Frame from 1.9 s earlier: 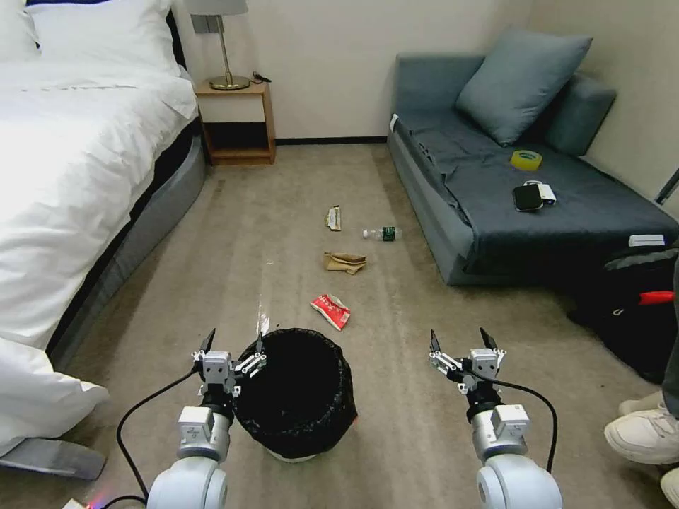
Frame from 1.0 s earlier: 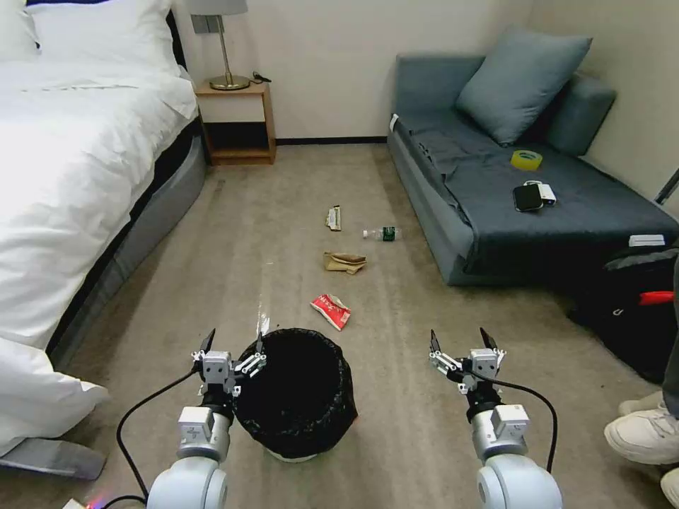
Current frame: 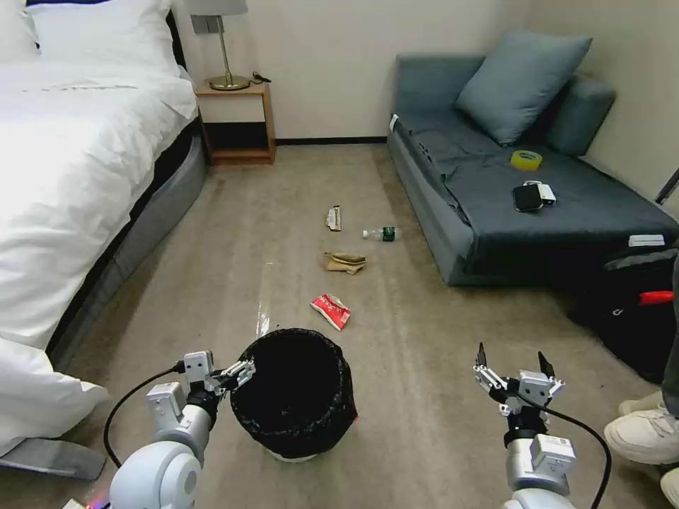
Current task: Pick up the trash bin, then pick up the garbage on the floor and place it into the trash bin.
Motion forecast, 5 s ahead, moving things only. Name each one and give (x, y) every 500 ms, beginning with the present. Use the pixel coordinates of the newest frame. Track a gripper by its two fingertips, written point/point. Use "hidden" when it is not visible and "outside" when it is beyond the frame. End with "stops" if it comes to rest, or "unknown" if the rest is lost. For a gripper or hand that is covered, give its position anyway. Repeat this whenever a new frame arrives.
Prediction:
trash bin with black liner: (294, 393) (295, 393) (296, 393) (298, 390) (300, 378) (288, 366) (284, 359) (280, 356) (276, 352) (271, 348) (264, 344)
red snack wrapper: (331, 311) (331, 311) (331, 311) (331, 311) (331, 311) (331, 311) (331, 311) (331, 311) (332, 312) (332, 323) (333, 340)
crumpled brown paper bag: (345, 262) (345, 262) (345, 262) (345, 262) (345, 262) (345, 262) (345, 262) (345, 262) (345, 264) (345, 272) (346, 284)
robot's left gripper: (208, 357)/(253, 350) (218, 385)/(259, 372) (238, 390)/(261, 380) (248, 382)/(250, 381) (250, 373)/(251, 373) (235, 354)/(236, 354) (230, 351)/(232, 350) (224, 349)/(226, 349) (222, 346)/(224, 345) (214, 343)/(216, 343) (210, 342)/(212, 342)
robot's right gripper: (541, 357)/(483, 348) (538, 357)/(481, 349) (536, 357)/(479, 348) (537, 357)/(480, 348) (535, 356)/(479, 346) (528, 342)/(471, 338) (511, 339)/(455, 339) stops

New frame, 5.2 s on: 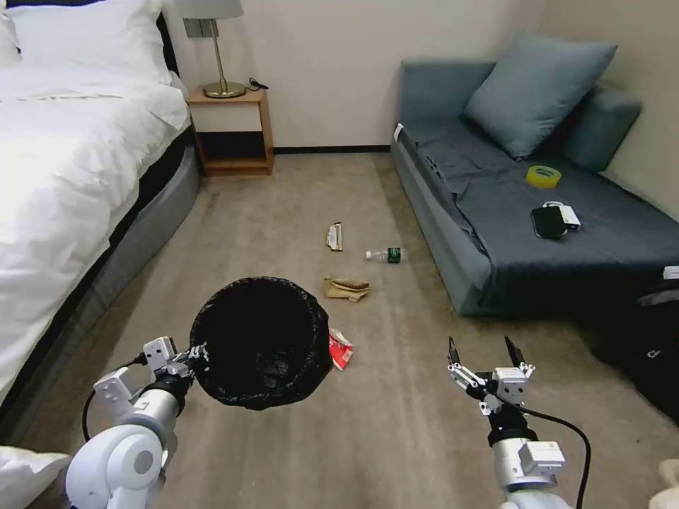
trash bin with black liner: (261, 343) (260, 343) (260, 343) (243, 347) (227, 351) (212, 354) (197, 356) (189, 357) stops
red snack wrapper: (333, 347) (333, 371) (333, 404) (334, 415) (334, 425) stops
crumpled brown paper bag: (346, 288) (348, 306) (349, 330) (350, 337) (350, 345) stops
robot's left gripper: (206, 340)/(207, 340) (205, 340)/(206, 340) (204, 340)/(206, 339) (200, 340)/(202, 339) (171, 347)/(173, 346) (157, 350)/(159, 349) (139, 356)/(141, 355) (128, 359)/(130, 358) (125, 359)/(127, 358) stops
robot's right gripper: (507, 342)/(452, 342) (505, 342)/(451, 342) (502, 342)/(449, 342) (489, 343)/(437, 346) (423, 351)/(382, 362) (397, 360)/(364, 377) (374, 394)/(345, 411) (366, 397)/(339, 418) (355, 413)/(330, 435) (357, 413)/(333, 435) (349, 421)/(340, 430)

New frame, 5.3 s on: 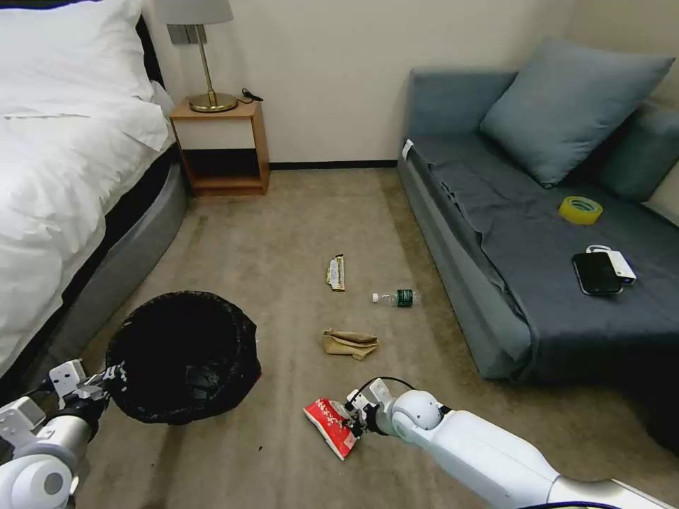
trash bin with black liner: (184, 357) (194, 355) (241, 358) (261, 358) (281, 357) (301, 356) (297, 355) (293, 354) (275, 351) (268, 352) (266, 349)
red snack wrapper: (332, 426) (349, 373) (376, 280) (344, 293) (313, 306) (281, 319) (290, 348) (299, 378) (282, 375) (274, 374) (273, 370)
robot's left gripper: (123, 359)/(125, 358) (134, 356)/(136, 354) (170, 355)/(172, 354) (225, 349)/(227, 348) (256, 345)/(258, 345) (252, 345)/(253, 345) (249, 345)/(250, 345) (244, 345)/(245, 344) (224, 343)/(226, 342) (215, 344)/(217, 344) (213, 340)/(214, 340)
robot's right gripper: (346, 425)/(345, 426) (360, 383)/(359, 383) (388, 309)/(388, 310) (362, 247)/(362, 247) (306, 282)/(306, 282) (300, 318)/(300, 318) (306, 328)/(299, 338) (320, 309)/(295, 339) (383, 266)/(342, 294) (475, 278)/(421, 293) (495, 307)/(438, 315)

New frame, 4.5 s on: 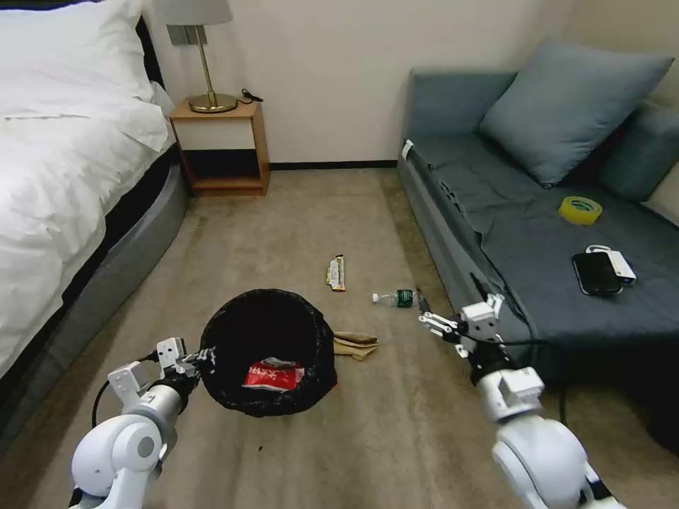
trash bin with black liner: (268, 352) (266, 349) (262, 346) (260, 344) (257, 342) (253, 339) (251, 338) (250, 338) (250, 338) (248, 337) (242, 335)
red snack wrapper: (274, 374) (273, 370) (271, 367) (268, 365) (267, 363) (263, 361) (262, 360) (261, 360) (261, 360) (259, 359) (253, 356)
crumpled brown paper bag: (350, 345) (350, 345) (350, 345) (350, 345) (350, 360) (350, 376) (351, 401) (352, 425) (352, 433) stops
robot's left gripper: (215, 344)/(217, 344) (213, 340)/(214, 340) (209, 337)/(211, 337) (207, 335)/(208, 335) (204, 335)/(206, 334) (200, 333)/(202, 332) (197, 331)/(199, 331) (196, 331)/(197, 330) (197, 332)/(199, 331) (196, 331)/(198, 331) (187, 329)/(189, 329)
robot's right gripper: (475, 278)/(421, 293) (495, 307)/(438, 315) (493, 312)/(437, 320) (492, 313)/(436, 322) (489, 314)/(434, 324) (488, 315)/(433, 326) (485, 316)/(430, 327) (477, 318)/(423, 329) (446, 317)/(402, 339) (392, 324)/(361, 350) (370, 370)/(351, 399)

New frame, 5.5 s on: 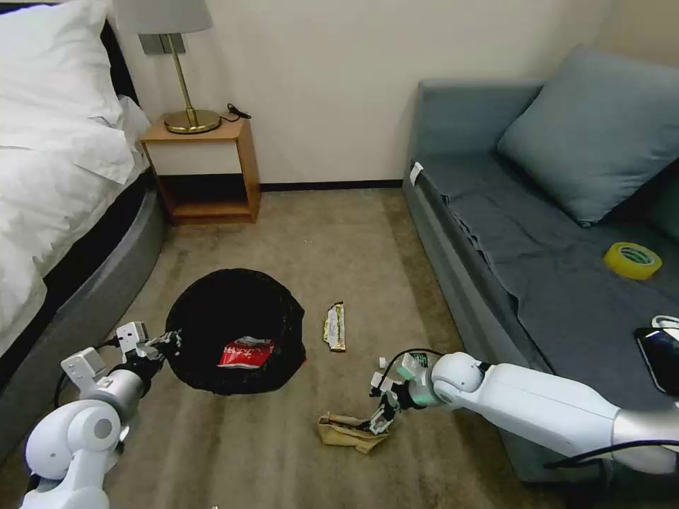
trash bin with black liner: (236, 332) (226, 332) (221, 333) (220, 335) (222, 334) (235, 336) (249, 339) (271, 343) (278, 344) (275, 342) (272, 341)
red snack wrapper: (247, 354) (238, 353) (234, 355) (232, 356) (234, 355) (246, 359) (258, 362) (279, 366) (286, 366) (284, 364) (281, 363)
crumpled brown paper bag: (352, 433) (352, 433) (352, 433) (351, 424) (354, 419) (340, 348) (326, 278) (270, 273) (235, 313) (238, 322) (265, 347)
robot's left gripper: (184, 328)/(185, 327) (172, 328)/(174, 327) (168, 329)/(170, 329) (167, 332)/(168, 331) (168, 331)/(170, 330) (170, 329)/(172, 328) (193, 331)/(195, 330) (219, 334)/(221, 333) (232, 335)/(234, 334) (225, 332)/(227, 332) (223, 332)/(225, 331)
robot's right gripper: (373, 390)/(358, 421) (379, 405)/(369, 438) (381, 412)/(370, 445) (374, 420)/(368, 439) (371, 418)/(370, 420) (371, 354)/(371, 354) (353, 278)/(353, 278) (300, 266)/(300, 266) (254, 313)/(254, 314) (261, 330)/(259, 333) (281, 318)/(261, 338)

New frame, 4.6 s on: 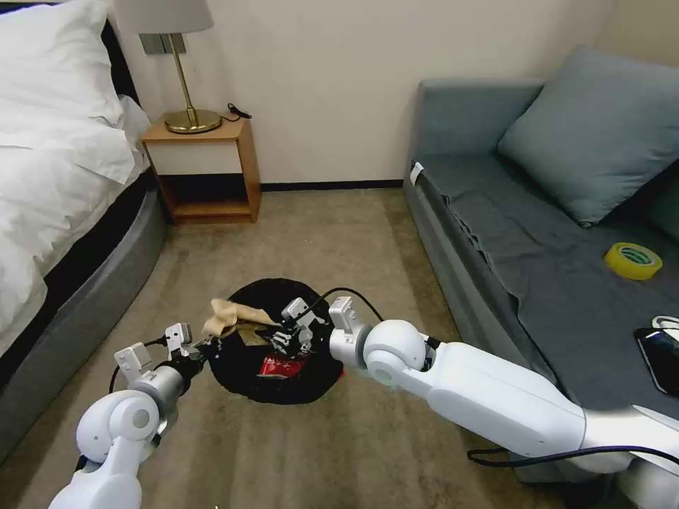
trash bin with black liner: (275, 341) (272, 340) (266, 339) (258, 338) (258, 337) (256, 336) (254, 337) (252, 337) (250, 336) stops
red snack wrapper: (283, 364) (280, 363) (276, 362) (269, 360) (271, 360) (268, 358) (267, 359) (265, 360) (264, 358) stops
crumpled brown paper bag: (240, 322) (272, 353) (259, 352) (250, 350) (249, 350) (246, 349) (244, 350) (242, 350) (241, 348) stops
robot's left gripper: (225, 333)/(227, 332) (223, 332)/(224, 331) (217, 332)/(219, 332) (207, 330)/(209, 329) (206, 330)/(207, 329) (203, 329)/(205, 328) (200, 331)/(202, 331) (199, 330)/(201, 329) (197, 329)/(199, 329) stops
robot's right gripper: (267, 326)/(261, 333) (283, 316)/(261, 339) (307, 273)/(273, 301) (416, 232)/(370, 253) (485, 276)/(432, 289) (488, 288)/(433, 300) (485, 296)/(430, 308) (489, 301)/(433, 312) (488, 303)/(431, 314) (486, 304)/(430, 315) (470, 289)/(420, 305)

